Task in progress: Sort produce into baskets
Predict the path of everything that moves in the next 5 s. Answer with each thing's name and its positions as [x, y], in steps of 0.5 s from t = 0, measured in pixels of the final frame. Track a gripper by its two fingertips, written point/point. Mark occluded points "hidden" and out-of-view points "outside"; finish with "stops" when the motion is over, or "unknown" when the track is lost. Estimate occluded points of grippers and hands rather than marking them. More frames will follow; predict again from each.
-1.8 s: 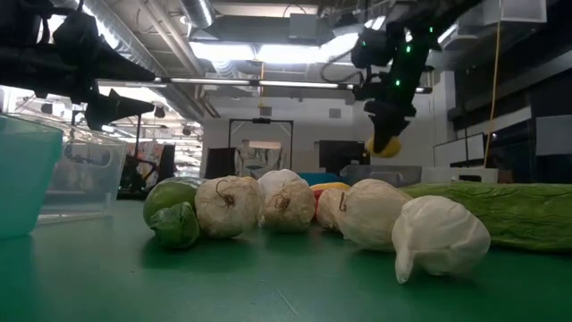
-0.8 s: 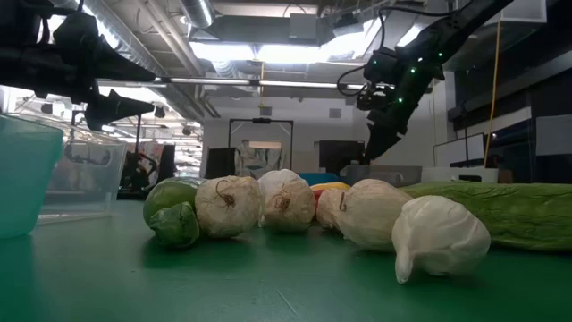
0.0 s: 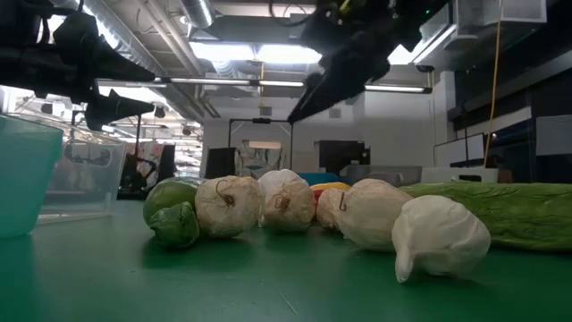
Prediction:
yellow lemon: [331, 195] [334, 195] [345, 196] [347, 197] [346, 197] [341, 184] [341, 138] [370, 149] hidden hidden hidden
robot's left gripper: [155, 106]/[154, 78] [155, 106]/[154, 78] [155, 106]/[154, 78] [155, 106]/[154, 78] [155, 106]/[154, 78] [155, 106]/[154, 78] [155, 106]/[154, 78] [156, 115]/[157, 89] stops
robot's right gripper: [305, 98]/[294, 107] [318, 171]/[309, 175] [337, 167]/[327, 166] [348, 171]/[336, 168] [352, 190]/[341, 185] [347, 187]/[341, 185] [348, 120]/[345, 121] [373, 149]/[377, 147] [372, 158]/[378, 154] [334, 72]/[328, 85] [277, 54]/[264, 66]

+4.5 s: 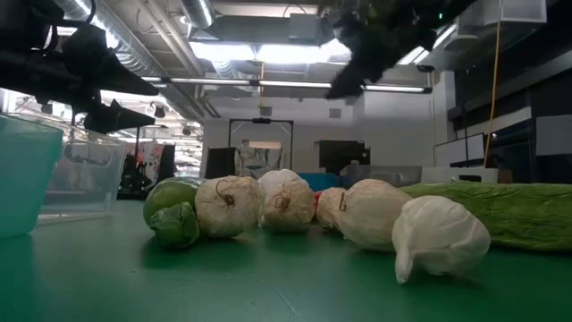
yellow lemon: hidden hidden hidden hidden hidden hidden [268, 142] [349, 106] [383, 156] stops
robot's left gripper: [156, 120]/[158, 93] [156, 120]/[158, 93] [156, 122]/[159, 96] [156, 126]/[159, 100] [156, 126]/[160, 101] [156, 130]/[160, 106] [156, 131]/[160, 105] [156, 131]/[160, 105] [155, 131]/[161, 106] [156, 131]/[161, 106] [159, 124]/[160, 96]
robot's right gripper: [334, 72]/[328, 85] [277, 54]/[264, 66] [231, 112]/[222, 116] [247, 162]/[235, 164] [241, 180]/[230, 180] [243, 187]/[235, 187] [267, 125]/[260, 129] [344, 88]/[341, 95] [381, 141]/[380, 144] stops

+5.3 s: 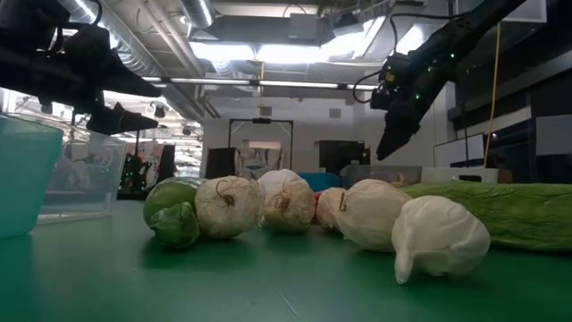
robot's left gripper: [159, 122]/[161, 95] [155, 131]/[161, 107] [155, 131]/[162, 108] [154, 135]/[163, 110] [154, 137]/[163, 108] [154, 138]/[161, 106] [154, 138]/[160, 106] [154, 138]/[160, 106] [154, 138]/[160, 106] [154, 140]/[160, 109] [150, 138]/[153, 101]
robot's right gripper: [380, 140]/[381, 146] [384, 37]/[367, 72] [402, 95]/[387, 108] [381, 105]/[373, 115] [417, 115]/[396, 128] [411, 115]/[400, 127] [440, 125]/[427, 136] [470, 151]/[445, 156] [475, 191]/[452, 187] [421, 213]/[415, 208] [444, 228]/[436, 219]

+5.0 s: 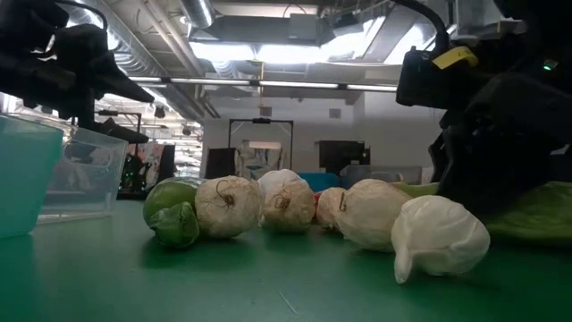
wrinkled green gourd: [492, 212] [491, 207] [384, 123] hidden hidden [73, 60] [71, 70] hidden hidden hidden hidden
smooth green cucumber: [175, 202] [175, 202] [175, 202] [175, 202] [175, 202] [175, 202] [175, 202] [175, 202] [175, 202] [175, 202] [155, 200]
robot's left gripper: [150, 138]/[153, 101] [146, 134]/[143, 96] [146, 133]/[148, 95] [154, 92]/[146, 54] [142, 70]/[133, 35] [141, 76]/[136, 49] [139, 80]/[135, 53] [140, 79]/[137, 54] [135, 76]/[132, 51] [133, 80]/[131, 55] [132, 81]/[130, 56]
robot's right gripper: [444, 228]/[436, 219] [434, 215]/[430, 211] [325, 121]/[332, 121] outside outside outside/[39, 14] [17, 5]/[50, 29] [6, 4]/[45, 34] [165, 63]/[150, 72] [213, 136]/[175, 123] [207, 188]/[167, 170]

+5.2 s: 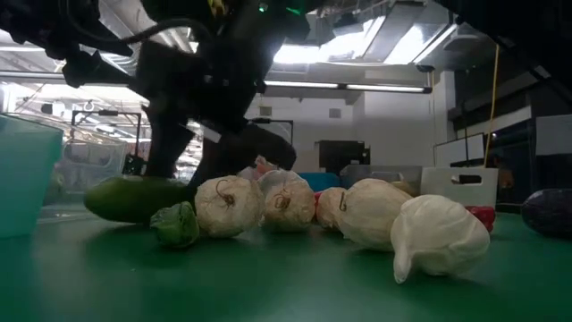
smooth green cucumber: [147, 199] [141, 198] [151, 192] [130, 124] [70, 38] [42, 29] hidden hidden hidden hidden hidden
robot's right gripper: [190, 189]/[158, 169] [184, 190]/[161, 175] [187, 193]/[174, 184] [170, 123]/[165, 119] outside outside outside/[55, 12] outside outside outside [252, 3]/[240, 34]

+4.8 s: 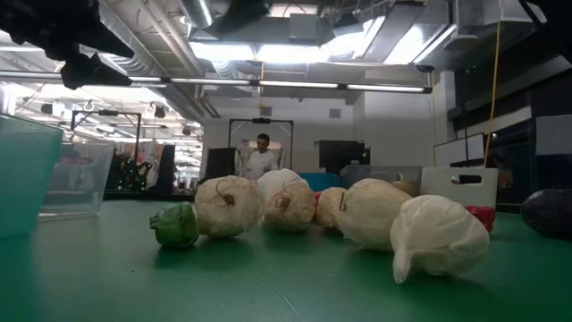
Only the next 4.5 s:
red chili pepper: [308, 203] [308, 203] [308, 203] [308, 203] hidden [286, 173] [270, 140] [274, 126] [297, 137] [311, 143]
robot's right gripper: outside/[220, 16] [278, 53]/[272, 85] [320, 126]/[318, 133] [310, 163]/[317, 169] [305, 209]/[306, 205] [303, 194]/[305, 194] [254, 122]/[257, 123] [269, 124]/[273, 124] [300, 137]/[310, 139] [304, 133]/[316, 134]

